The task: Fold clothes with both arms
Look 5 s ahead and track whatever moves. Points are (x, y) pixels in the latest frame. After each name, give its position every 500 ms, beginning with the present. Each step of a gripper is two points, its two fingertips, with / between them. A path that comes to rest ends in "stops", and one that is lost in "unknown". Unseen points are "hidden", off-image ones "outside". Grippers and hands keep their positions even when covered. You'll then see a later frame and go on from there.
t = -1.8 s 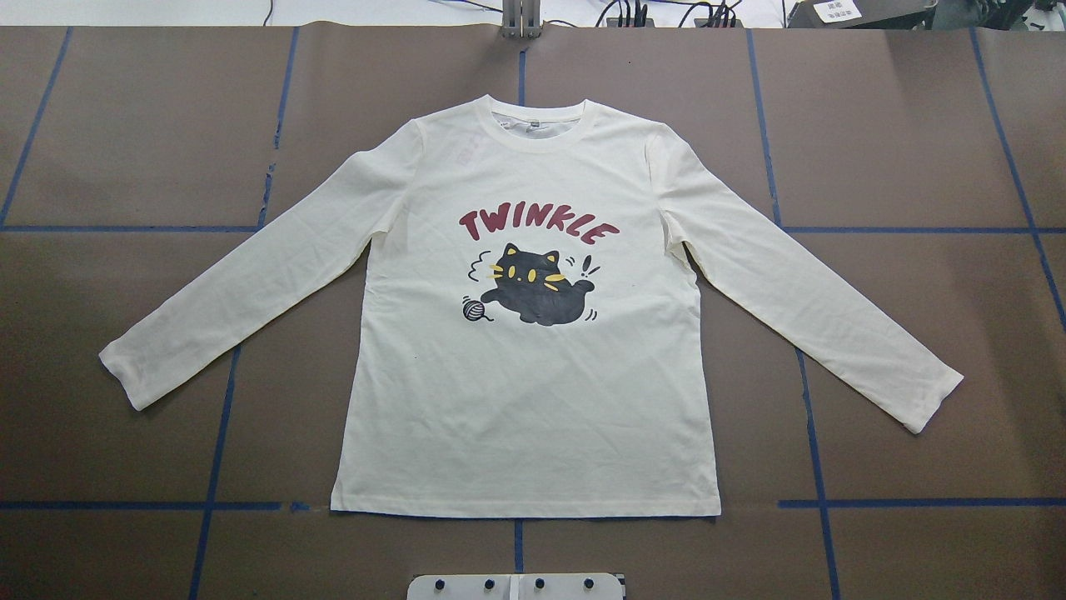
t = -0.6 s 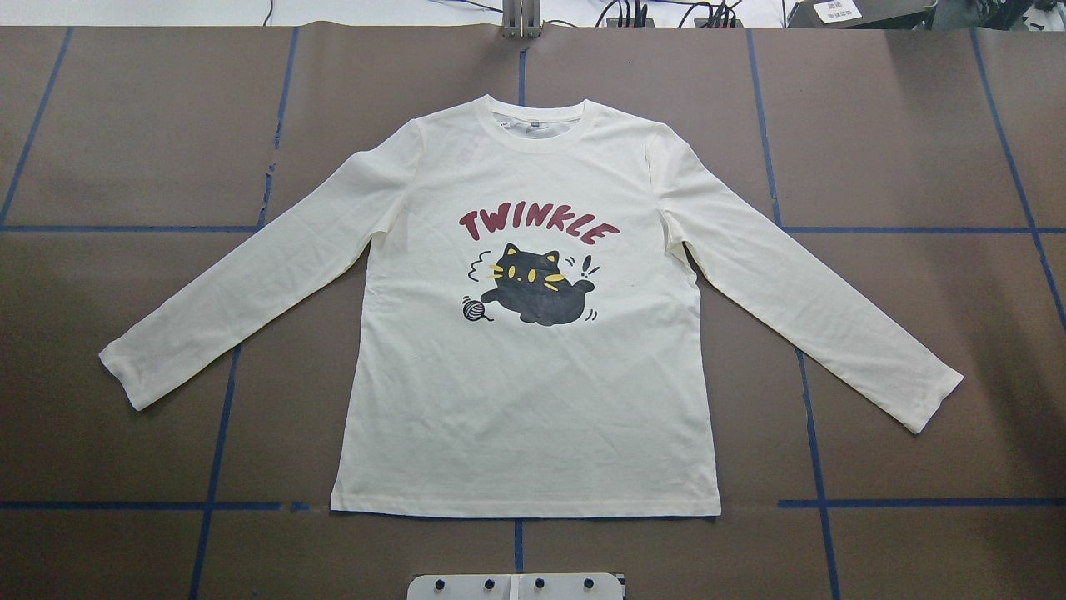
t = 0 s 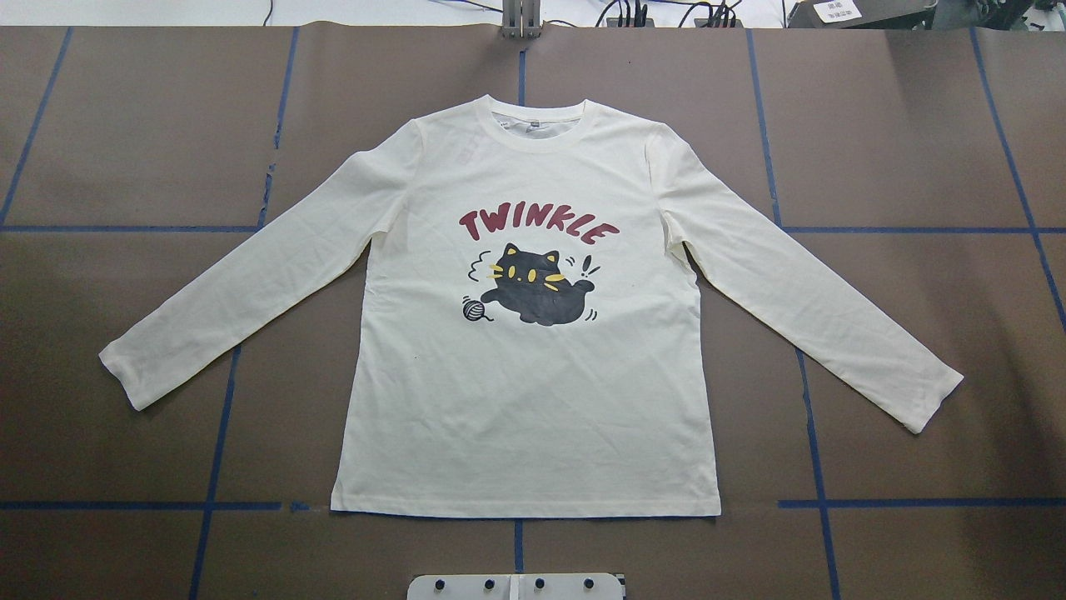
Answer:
white long-sleeve cat-print shirt: (528, 312) (528, 312) (528, 312) (528, 312) (528, 312) (528, 312) (528, 312) (526, 311) (521, 309) (505, 307) (496, 308)
robot's right gripper: (1064, 160)/outside (956, 258)/(1006, 253) (946, 333)/(980, 331) (940, 359)/(975, 356) (934, 375)/(969, 371) (939, 373)/(946, 372) (933, 366)/(934, 366) (891, 314)/(891, 314) (775, 192)/(775, 192) (608, 77)/(608, 77) (437, 151)/(437, 151)

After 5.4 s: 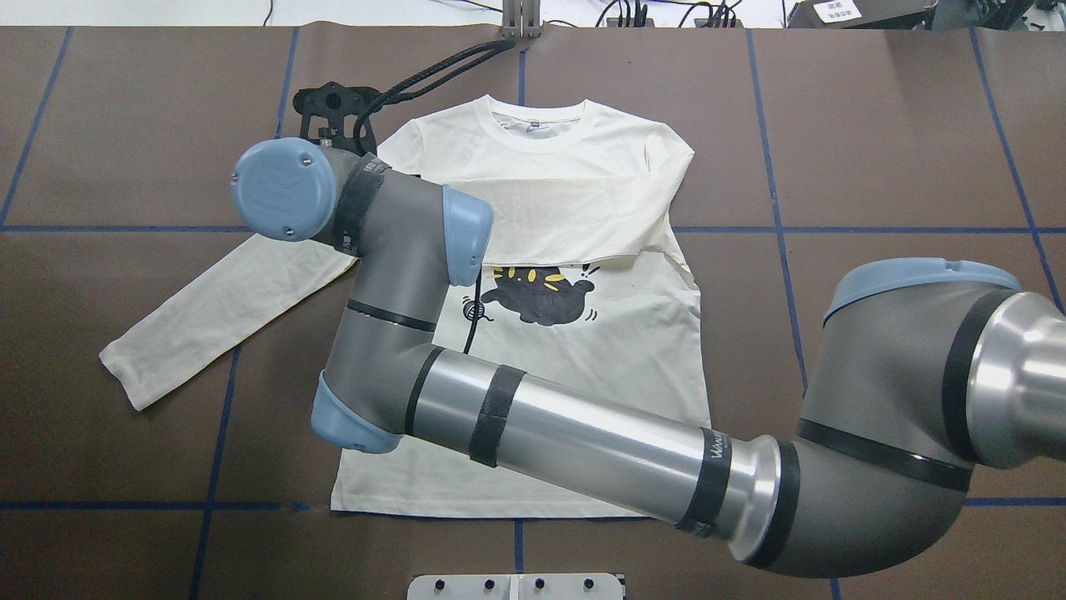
robot's left gripper: outside outside outside outside outside (9, 338)/(61, 374) (94, 381)/(142, 411) (119, 381)/(160, 407) (132, 380)/(168, 403) (126, 384)/(159, 405) (143, 394)/(144, 394)
robot's right gripper: (370, 192)/(372, 192) (315, 167)/(369, 172) (402, 93)/(473, 98) (590, 88)/(658, 81) (737, 145)/(804, 132) (772, 168)/(840, 155) (780, 173)/(848, 160) stops

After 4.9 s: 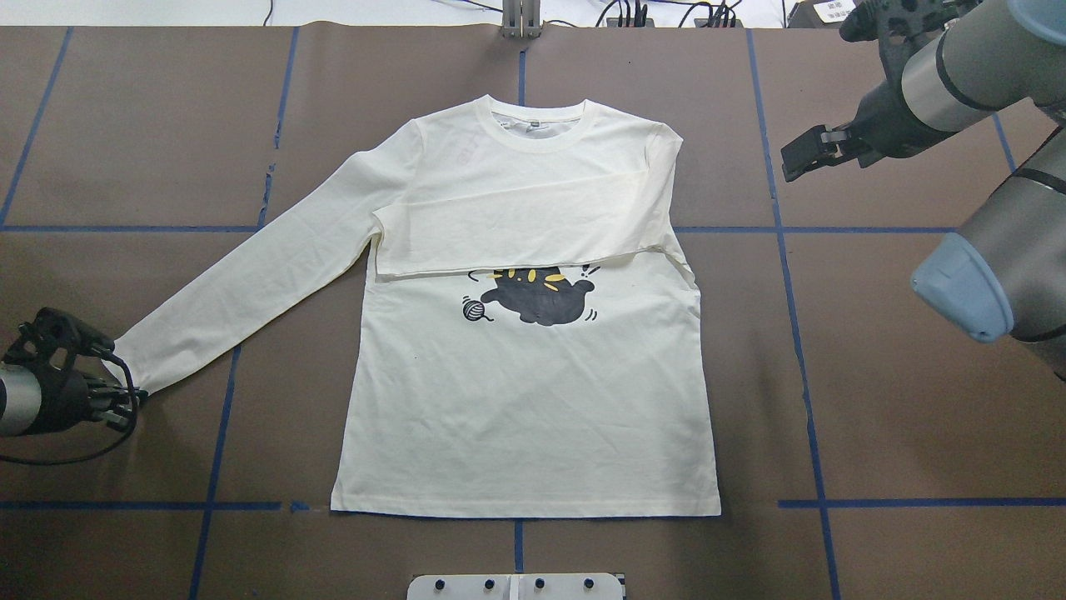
white long-sleeve cat-print shirt: (493, 313) (496, 313) (505, 311) (515, 309) (523, 310) stops
robot's left gripper: (137, 392)/(147, 399) (152, 385)/(152, 385) (210, 258)/(211, 258) (334, 145)/(335, 145) (491, 84)/(492, 84) (592, 165)/(593, 165) (631, 197)/(634, 198) (620, 174)/(676, 190) (511, 113)/(571, 134) (296, 62)/(351, 99) (182, 47)/(236, 89)
robot's right gripper: (787, 174)/(855, 161) (789, 176)/(858, 163) (834, 179)/(901, 162) (946, 183)/(1011, 158) (985, 183)/(1051, 157) (988, 183)/(1055, 158) (987, 182)/(1054, 157) (981, 179)/(1047, 154) (863, 159)/(920, 129) (710, 169)/(762, 130) (615, 214)/(665, 169)

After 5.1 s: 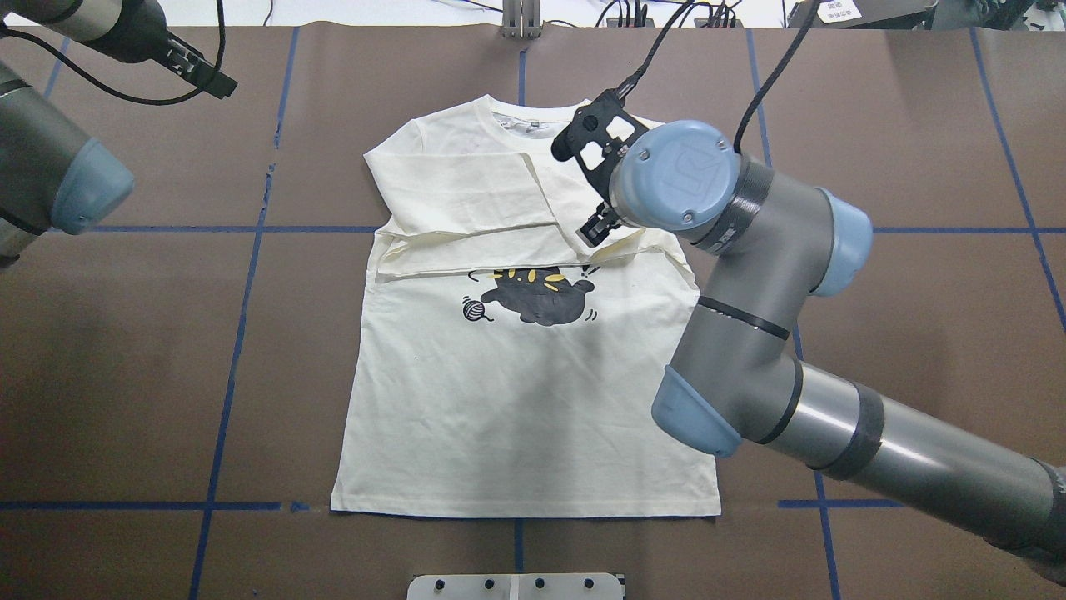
robot's left gripper: (178, 48)/(232, 90) (179, 54)/(232, 95) (175, 59)/(228, 98) (174, 61)/(227, 100) (175, 61)/(227, 101) (179, 61)/(233, 99) (181, 60)/(236, 97) (182, 59)/(237, 96) (183, 59)/(238, 96) (182, 58)/(239, 94) (181, 148)/(243, 172)
robot's right gripper: (596, 223)/(643, 179) (576, 248)/(612, 206) (576, 263)/(601, 226) (582, 264)/(601, 233) (592, 249)/(593, 246) (608, 209)/(608, 209) (642, 159)/(643, 159) (655, 146)/(655, 146) (644, 149)/(662, 123) (613, 140)/(662, 103) (628, 210)/(688, 197)

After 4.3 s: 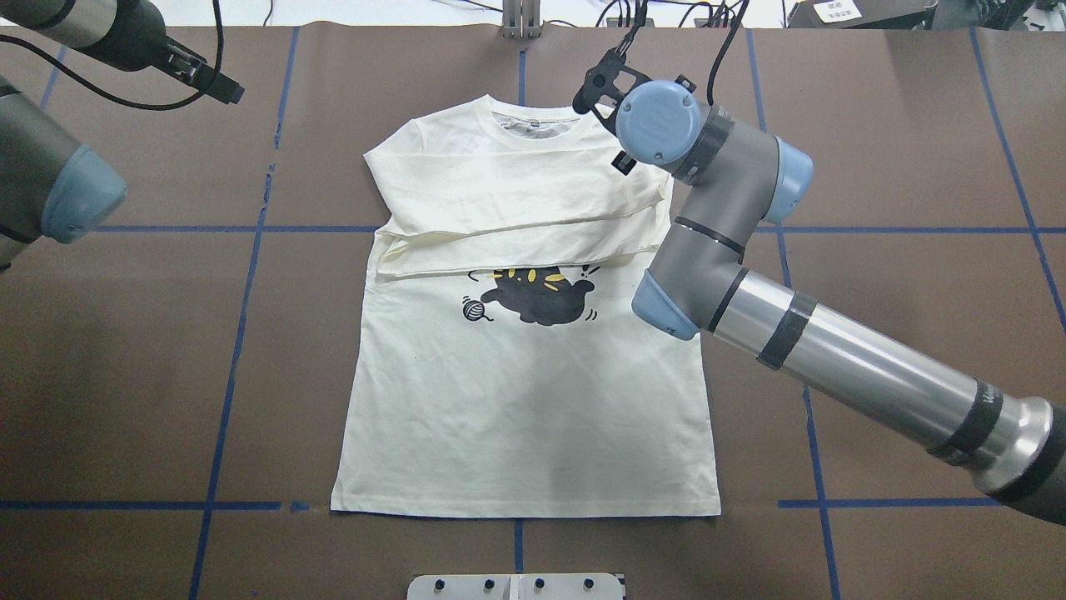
robot's left gripper: (184, 58)/(240, 95) (168, 90)/(228, 120) (236, 248)/(301, 260) (311, 402)/(374, 397) (328, 496)/(372, 485) (322, 508)/(363, 497) (322, 511)/(359, 501) (325, 511)/(358, 503) (325, 511)/(357, 504) (332, 510)/(355, 505) (334, 510)/(354, 505)
robot's right gripper: (626, 141)/(665, 99) (616, 172)/(673, 148) (655, 291)/(718, 289) (701, 425)/(761, 434) (718, 479)/(771, 493) stops

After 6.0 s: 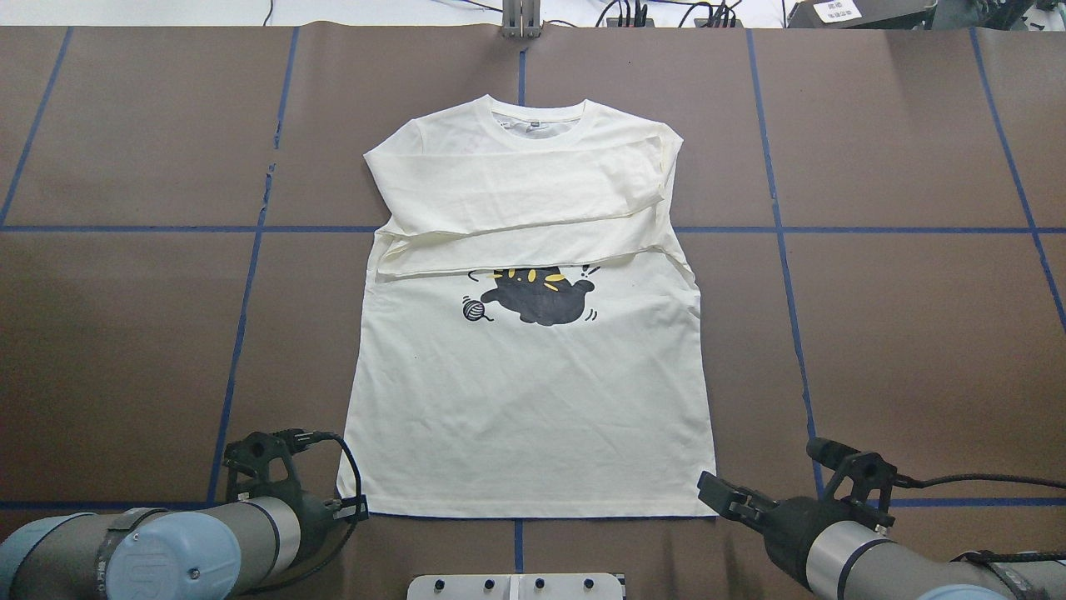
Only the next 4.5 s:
white long-sleeve cat-print shirt: (528, 315) (528, 315) (528, 315) (527, 321) (521, 350) (516, 378) (511, 387) (508, 304) (507, 294) (505, 289)
robot's left gripper: (351, 505)/(352, 505) (354, 506)/(355, 506) (355, 506)/(356, 506) (356, 506)/(356, 506) (360, 506)/(361, 506) (324, 542)/(326, 542) (271, 494)/(273, 494) (282, 305)/(283, 305) (297, 212)/(299, 212) (329, 197)/(330, 197)
robot's right gripper: (691, 481)/(735, 501) (692, 493)/(733, 511) (696, 497)/(732, 512) (703, 499)/(720, 507) (708, 493)/(709, 494) (738, 523)/(739, 523) (736, 486)/(737, 487) (700, 299)/(702, 299) (681, 199)/(682, 199) (657, 187)/(658, 187)

